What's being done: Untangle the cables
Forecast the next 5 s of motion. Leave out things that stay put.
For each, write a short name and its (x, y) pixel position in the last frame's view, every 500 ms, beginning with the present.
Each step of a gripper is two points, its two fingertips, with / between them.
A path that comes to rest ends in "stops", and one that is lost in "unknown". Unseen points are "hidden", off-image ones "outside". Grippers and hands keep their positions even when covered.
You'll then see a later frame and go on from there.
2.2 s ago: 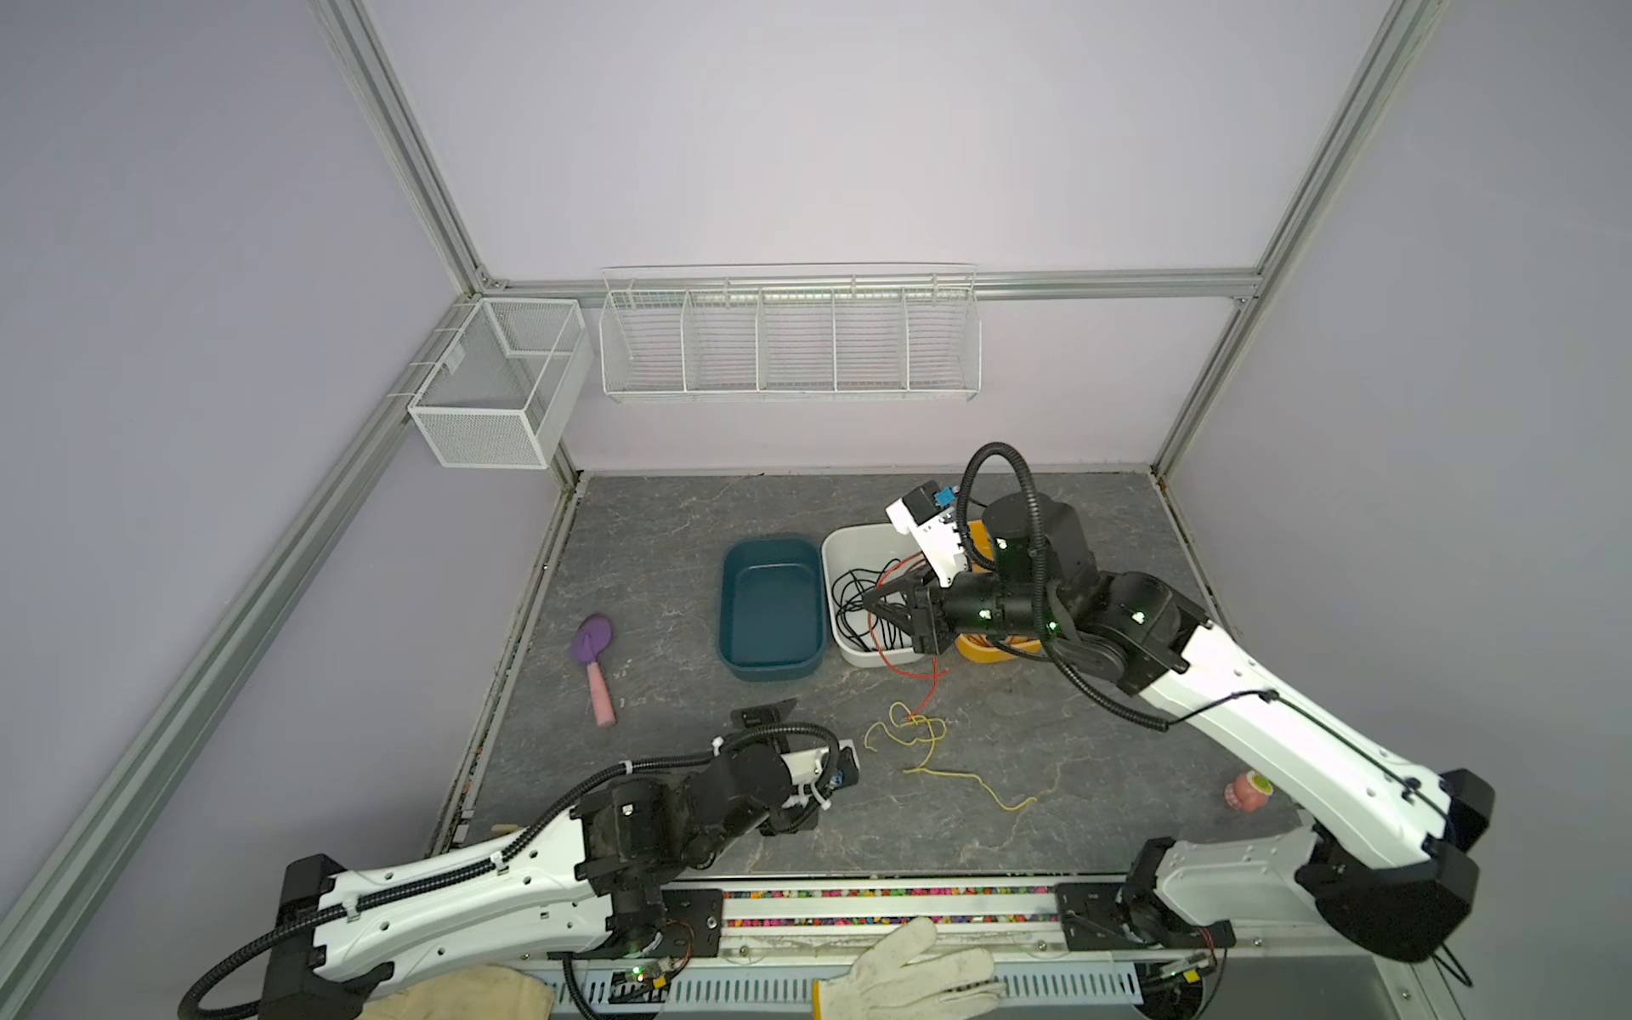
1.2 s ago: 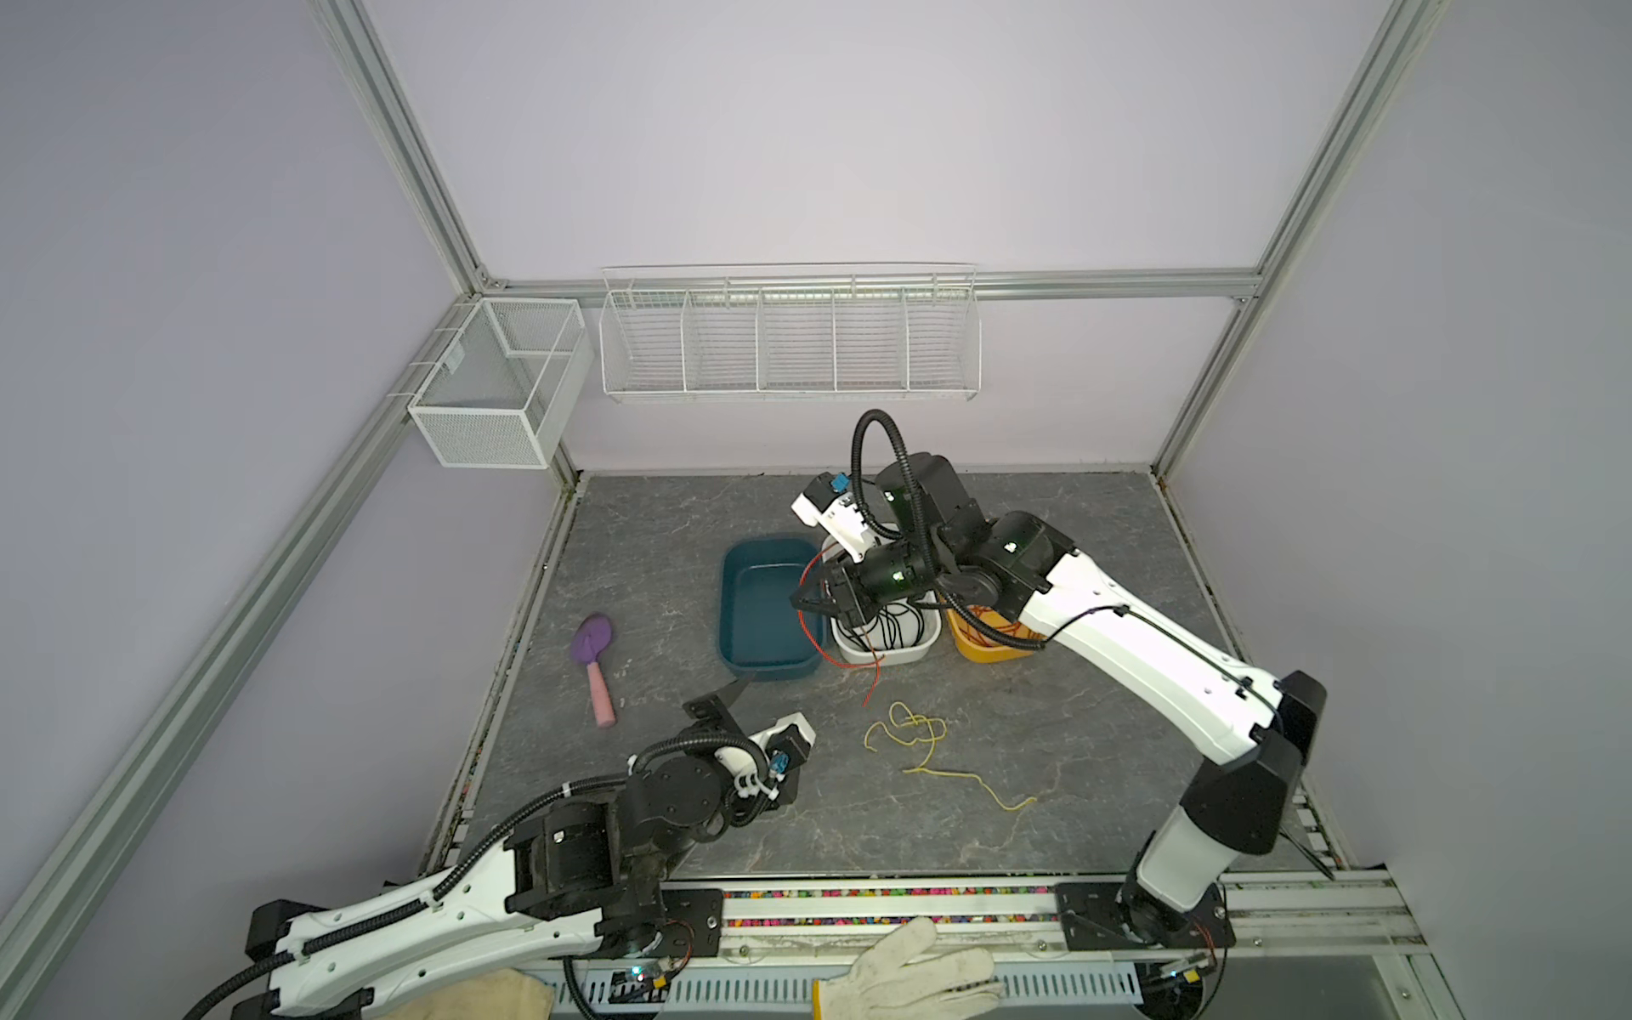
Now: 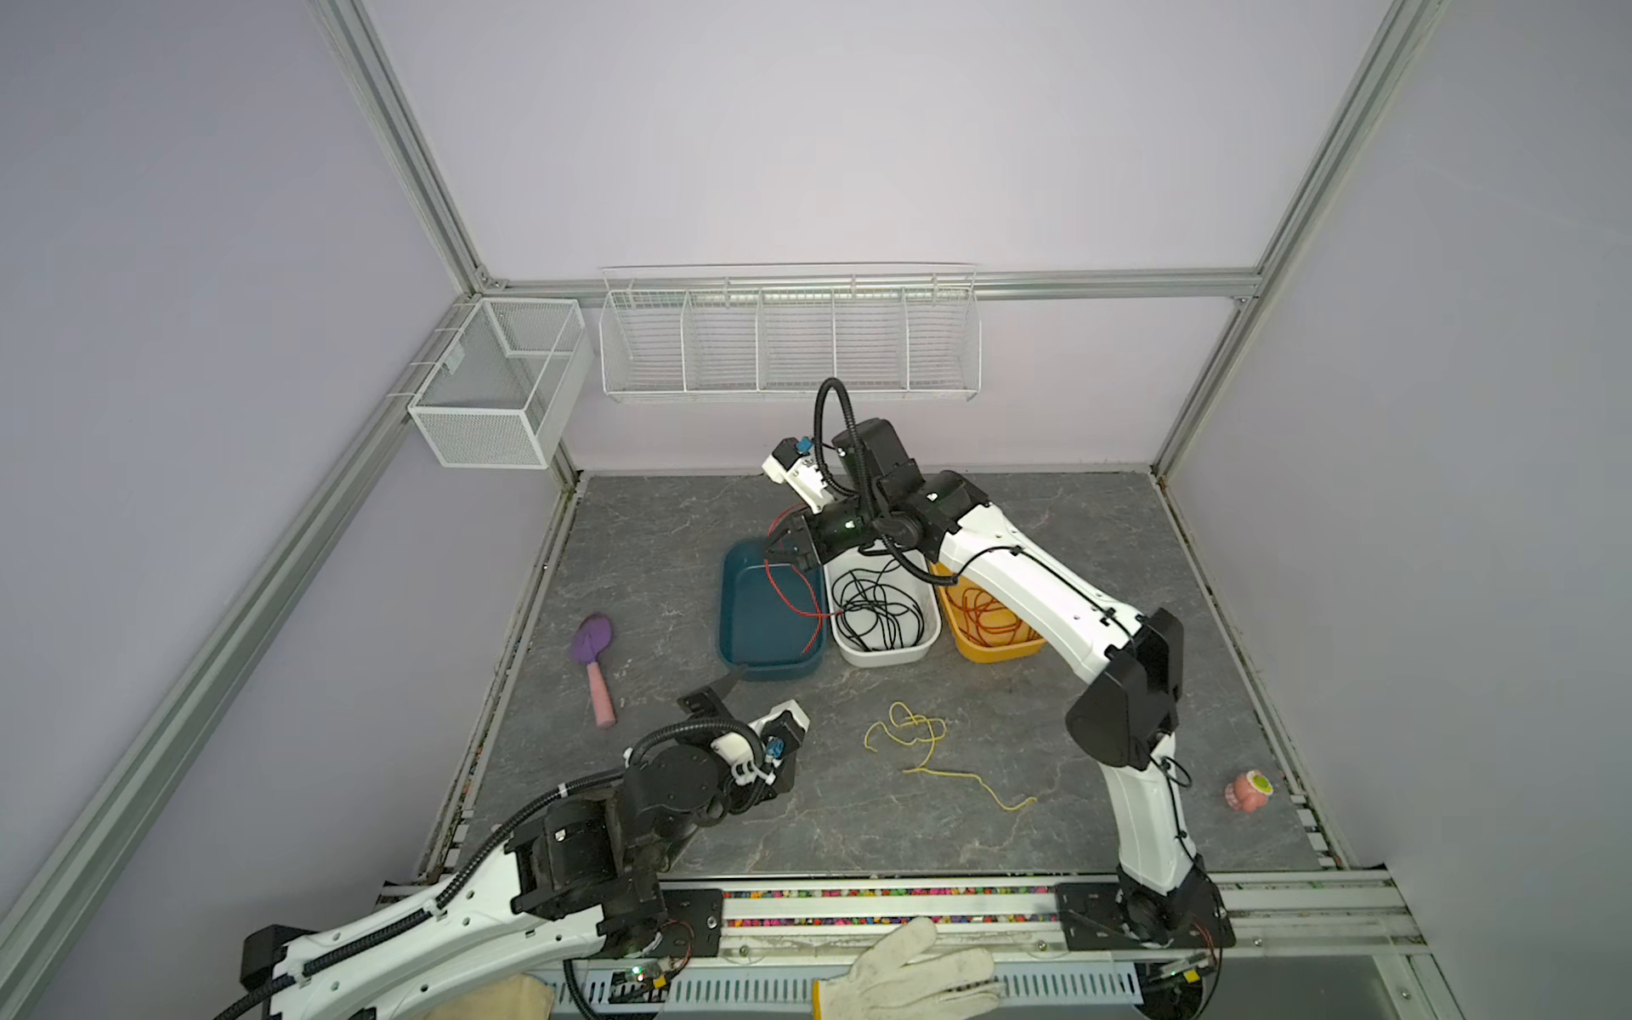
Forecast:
red cable: (791, 576) (925, 580) (985, 591) (993, 603) stops
robot's left gripper: (747, 668)/(795, 733) (747, 669)/(795, 734) (751, 671)/(797, 737) (753, 672)/(798, 738) (755, 673)/(798, 739) (760, 677)/(801, 744) (766, 684)/(804, 753) (759, 676)/(805, 743) (798, 704)/(827, 780) (808, 723)/(834, 803) (810, 725)/(836, 806)
robot's right gripper: (762, 550)/(763, 549) (878, 479)/(880, 479) (957, 509)/(958, 510) (958, 563)/(960, 564) (954, 576)/(958, 578) (947, 581)/(963, 587) (939, 571)/(981, 579) (944, 668)/(993, 663) (951, 737)/(1000, 724) (948, 765)/(1003, 744) (947, 780)/(988, 759)

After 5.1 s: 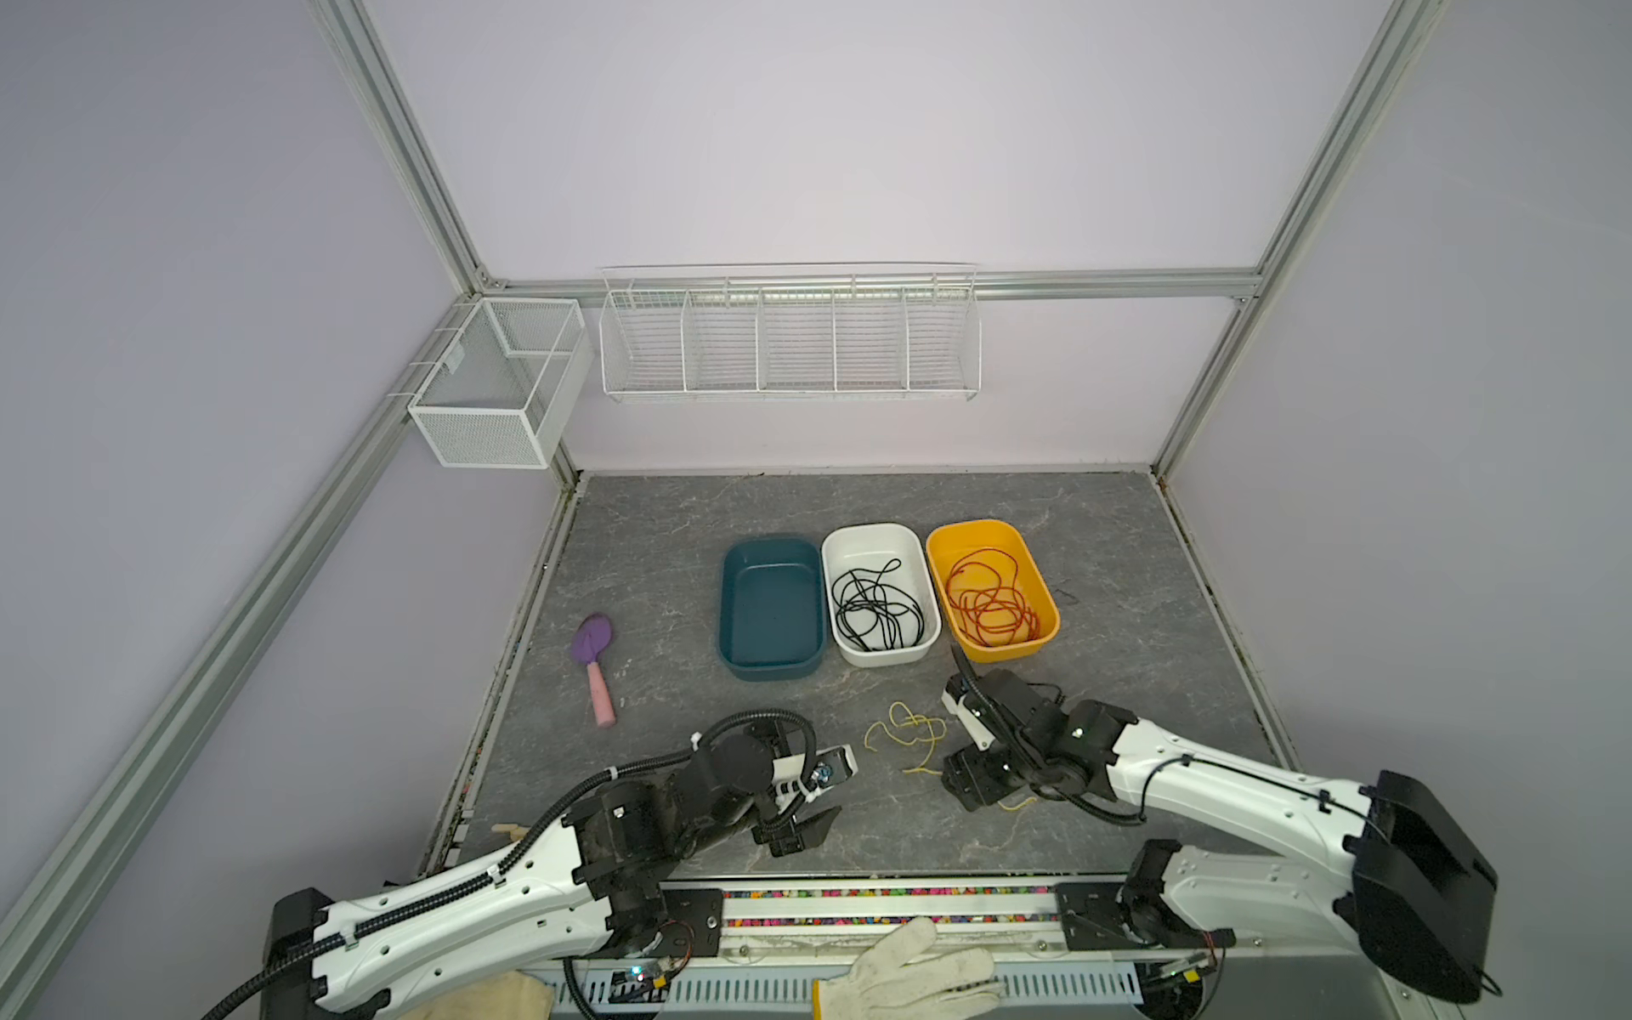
long yellow cable: (964, 770) (958, 770) (946, 766) (943, 752) (929, 738) (921, 730) (920, 724) stops
short yellow cable: (903, 729) (905, 728) (912, 724) (912, 715) (895, 697) (875, 691) (877, 690) (871, 683) stops
robot's left gripper: (810, 725)/(836, 806) (811, 728)/(836, 808) (810, 726)/(836, 806) (809, 726)/(835, 805) (805, 713)/(842, 792) (798, 688)/(850, 715) (804, 707)/(829, 694) (827, 706)/(840, 695) (830, 704)/(831, 703) (819, 705)/(819, 704) (801, 709)/(819, 691)
robot's right gripper: (945, 783)/(985, 761) (944, 790)/(970, 772) (950, 777)/(952, 775) (943, 754)/(945, 752) (924, 746)/(927, 745) (919, 747)/(921, 745) (921, 744)/(922, 742) (916, 738)/(917, 736) stops

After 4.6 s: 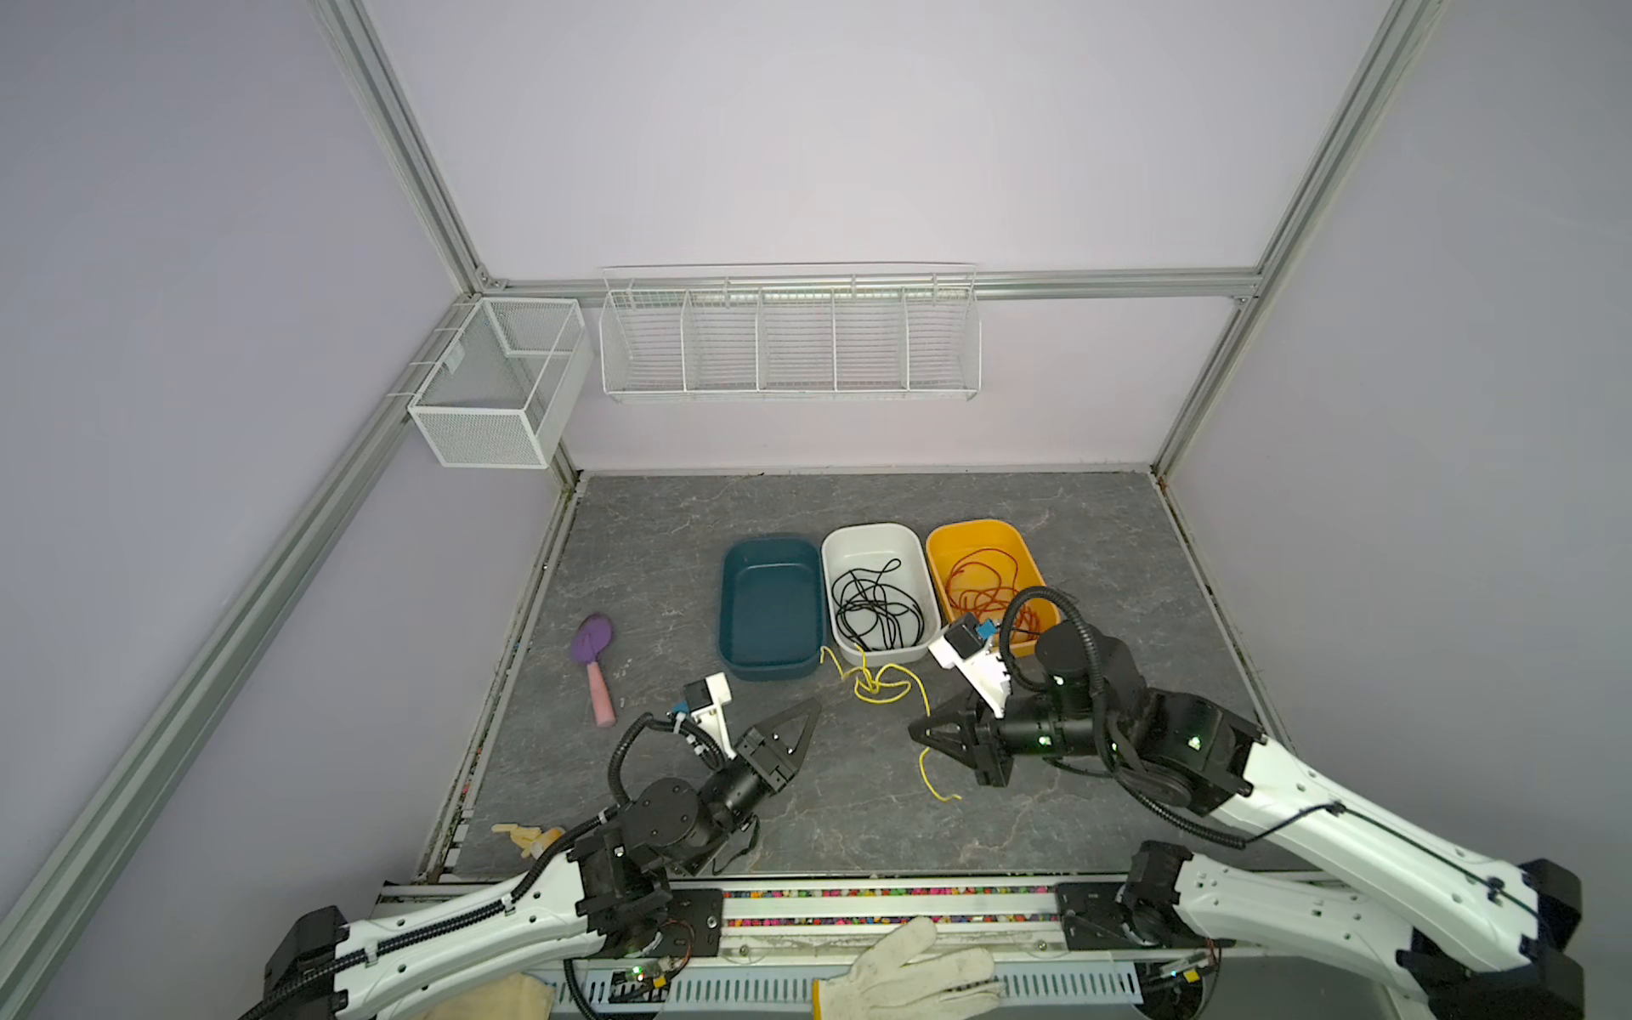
long yellow cable: (910, 717) (909, 720) (909, 723) (908, 725) (907, 723) (905, 723) (913, 706) (923, 674) (908, 652) (863, 617) (803, 572)
short yellow cable: (867, 676) (860, 682) (861, 689) (859, 688) (856, 687) (847, 694) (834, 700) (799, 713) (757, 709) (734, 707) (735, 709)
robot's left gripper: (817, 705)/(818, 704) (802, 707)/(820, 688) (813, 702)/(836, 685) (827, 699)/(842, 689) (834, 700)/(843, 694) (832, 695)/(835, 693) (817, 699)/(818, 698) (757, 719)/(758, 718) (714, 712)/(716, 711) stops
robot's right gripper: (911, 733)/(912, 731) (910, 737)/(911, 735) (907, 744)/(908, 742) (906, 743)/(907, 740) (906, 739)/(908, 736) (905, 741)/(906, 738) (919, 724)/(920, 722) (972, 683)/(974, 683) (977, 676)/(979, 676) (883, 616)/(885, 615) (835, 580)/(837, 580)

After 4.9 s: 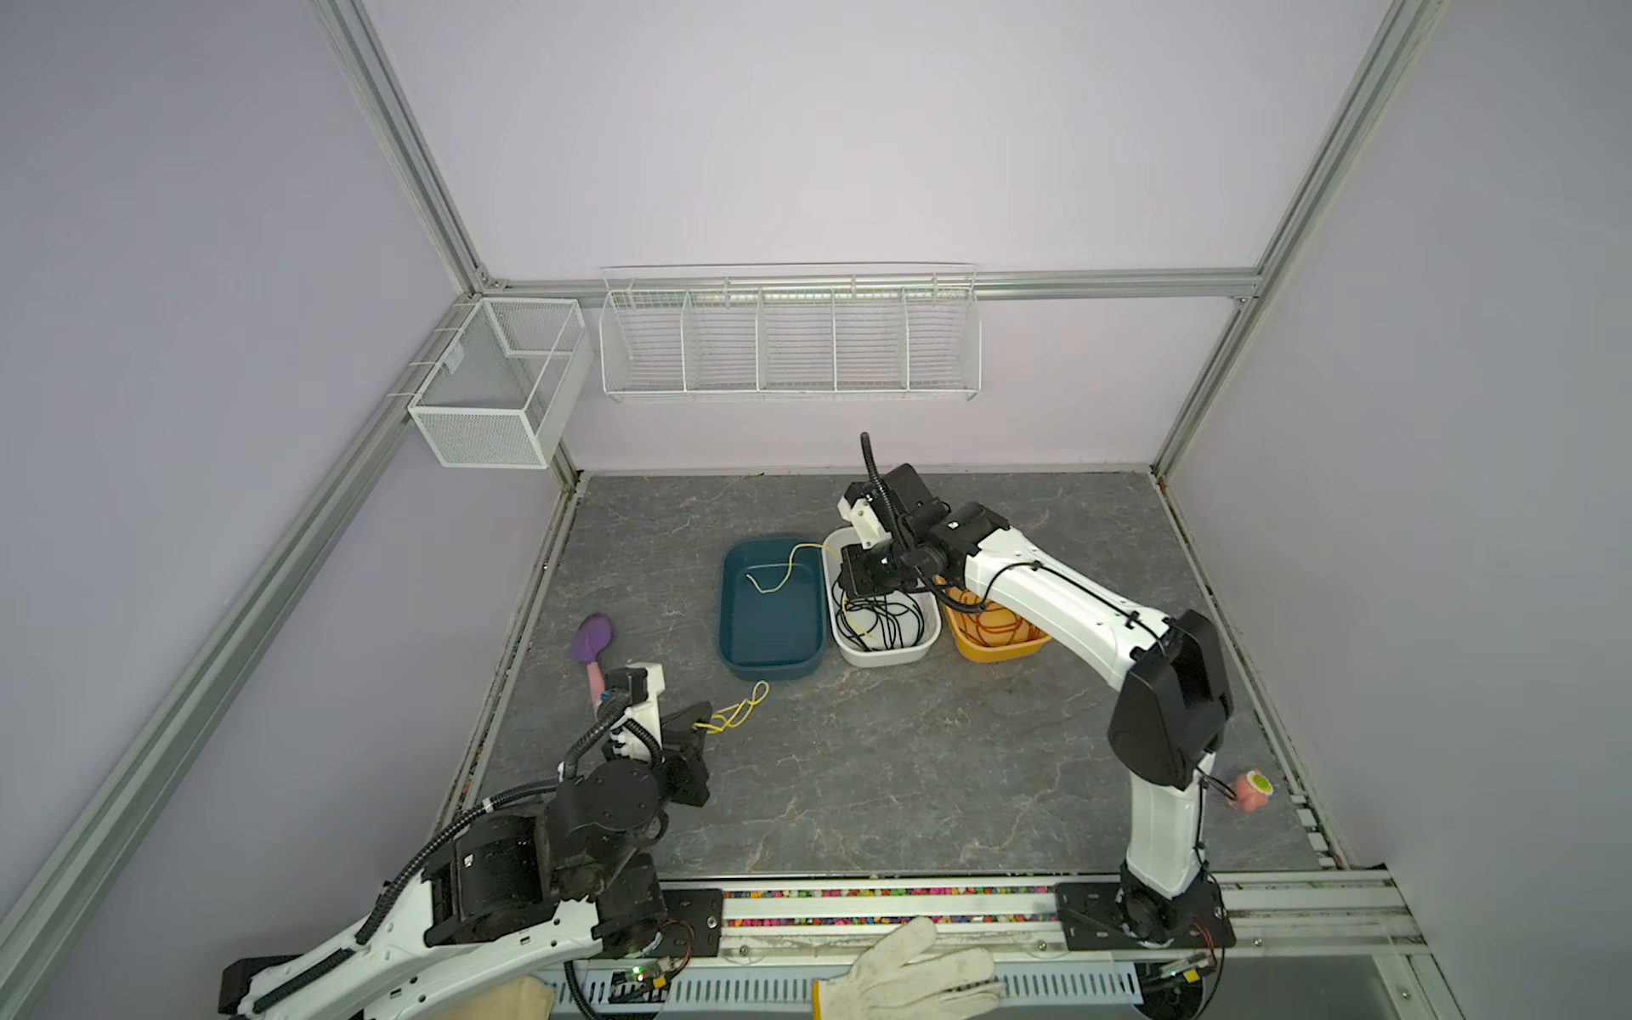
long yellow cable: (806, 571) (780, 576) (769, 580) (760, 577) (750, 591) (752, 590) (760, 593) (774, 596) stops
short yellow cable: (734, 709) (739, 711) (742, 711) (739, 711) (737, 709) (738, 710) (739, 704) (737, 687) hidden (798, 620) (801, 598)
robot's left gripper: (707, 707)/(710, 707) (714, 707)/(718, 707) (717, 707)/(721, 708) (714, 705)/(717, 705) (712, 704)/(715, 705) (713, 705)/(716, 706) (717, 704)/(721, 705) (714, 679)/(718, 679) (759, 632)/(761, 632) (760, 601)/(794, 611) (732, 556)/(801, 569)
robot's right gripper: (839, 582)/(842, 582) (807, 581)/(809, 581) (796, 586)/(799, 586) (787, 582)/(789, 581) (772, 594)/(775, 594) (779, 599)/(782, 599) (779, 607)/(802, 607) (768, 559)/(807, 562) (862, 522)/(913, 528) (988, 601)/(1046, 595) (1067, 671)/(1132, 673)

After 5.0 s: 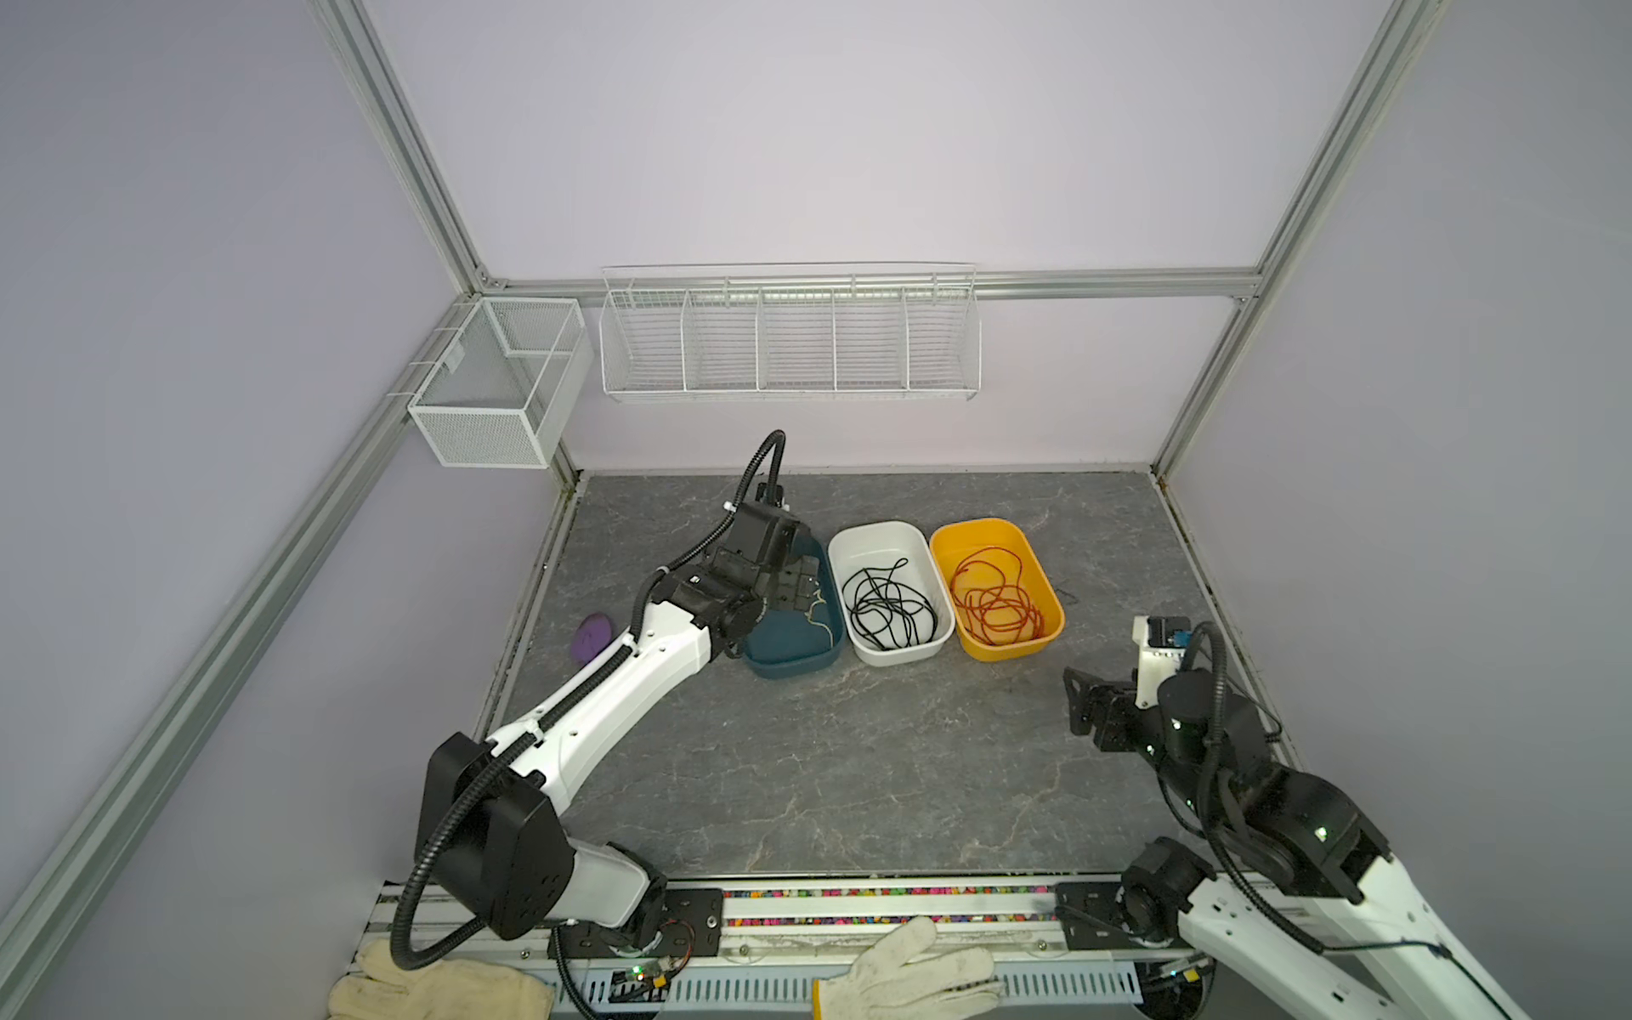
short yellow cable: (801, 597) (801, 613) (805, 619) (801, 614) (795, 604) (791, 599) (788, 594) (788, 594) (776, 580) (775, 553) (790, 553)
robot's left gripper: (732, 559)/(801, 572) (737, 579)/(802, 589) (745, 578)/(813, 581) (743, 594)/(811, 595) (749, 617)/(815, 606) (751, 631)/(808, 597) (761, 618)/(809, 573) (765, 611)/(812, 566) (756, 591)/(792, 534) (767, 573)/(780, 505) (765, 581)/(777, 514)
robot's right gripper: (1067, 672)/(1131, 673) (973, 690)/(1024, 677) (866, 658)/(891, 646) (798, 630)/(818, 615) (783, 612)/(795, 599) (778, 600)/(787, 590) (773, 581)/(788, 566) (778, 578)/(781, 576) (763, 555)/(765, 553) (764, 553)/(766, 551) (780, 557)/(782, 555)

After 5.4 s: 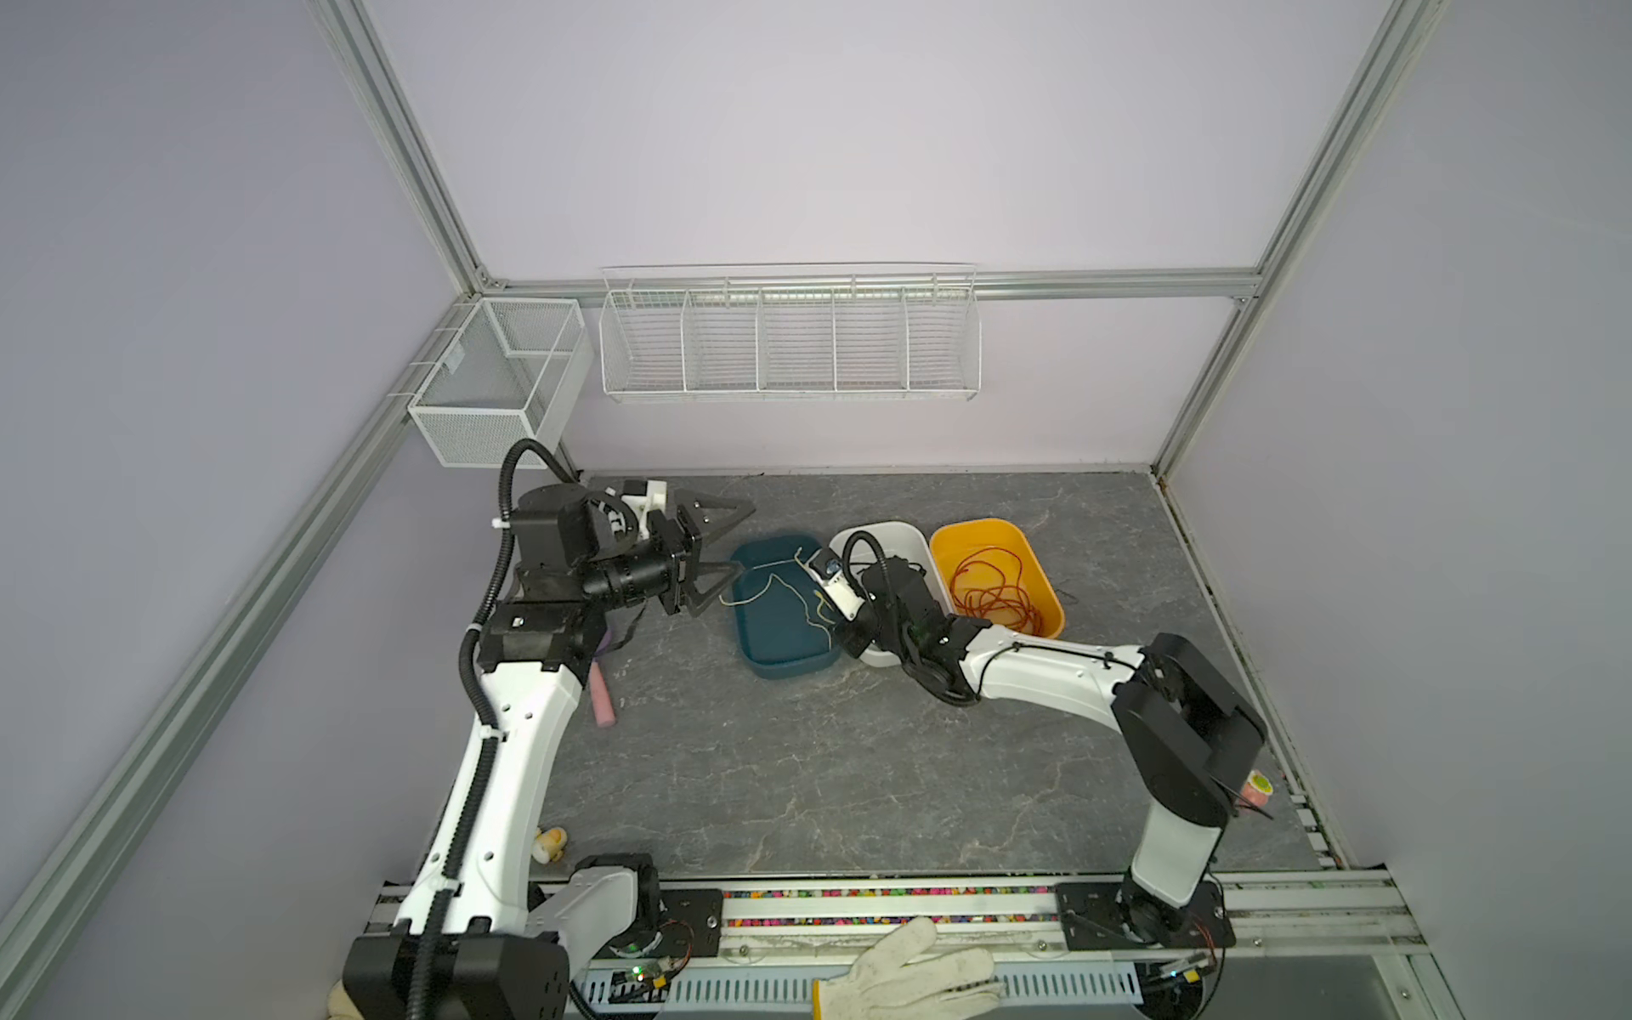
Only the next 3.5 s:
short yellow cable: (813, 584) (791, 574) (775, 635) stops
robot's left gripper: (742, 567)/(752, 510) (711, 581)/(743, 535) (658, 624)/(713, 587) (642, 663)/(701, 630) (611, 650)/(672, 622) (608, 639)/(673, 622) (614, 628)/(677, 614) (608, 612)/(672, 597)
robot's right gripper: (824, 597)/(826, 595) (805, 594)/(806, 591) (791, 634)/(808, 616) (848, 578)/(900, 539) (1046, 610)/(1114, 602) (1096, 615)/(1158, 624) (1072, 614)/(1128, 619) (1074, 606)/(1130, 611)

